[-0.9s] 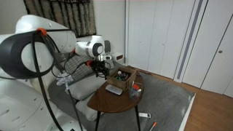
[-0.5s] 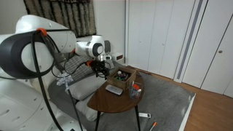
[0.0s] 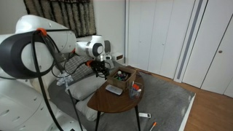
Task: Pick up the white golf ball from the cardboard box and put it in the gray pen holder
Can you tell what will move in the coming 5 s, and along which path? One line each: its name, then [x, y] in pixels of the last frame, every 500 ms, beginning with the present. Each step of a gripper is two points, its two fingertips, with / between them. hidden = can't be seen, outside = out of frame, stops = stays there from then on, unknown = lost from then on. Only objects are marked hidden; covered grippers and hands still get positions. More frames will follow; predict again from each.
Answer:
gripper: [106, 79]/[98, 77] [106, 79]/[98, 77] [109, 76]/[101, 74] [121, 67]/[113, 64] [124, 68]/[116, 65] [127, 71]/[117, 69] [127, 70]/[117, 69] [126, 69]/[117, 69] [125, 72]/[116, 72] [124, 71]/[116, 72] [122, 73]/[117, 73]

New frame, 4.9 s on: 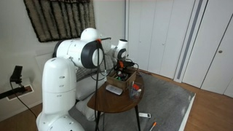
white golf ball: [119, 73] [119, 73] [119, 73] [119, 73] [121, 69] [124, 66] [128, 68] [139, 77] [136, 82] [137, 83] [137, 84]
gripper: [123, 72]/[117, 73] [122, 73]/[118, 73] [122, 73]/[117, 74] [122, 73]/[117, 73] [122, 70]/[117, 70] [128, 67]/[123, 66] [131, 69]/[126, 68] [143, 77]/[138, 76] [140, 83]/[134, 81] [140, 84]/[134, 82] [141, 86]/[136, 84]

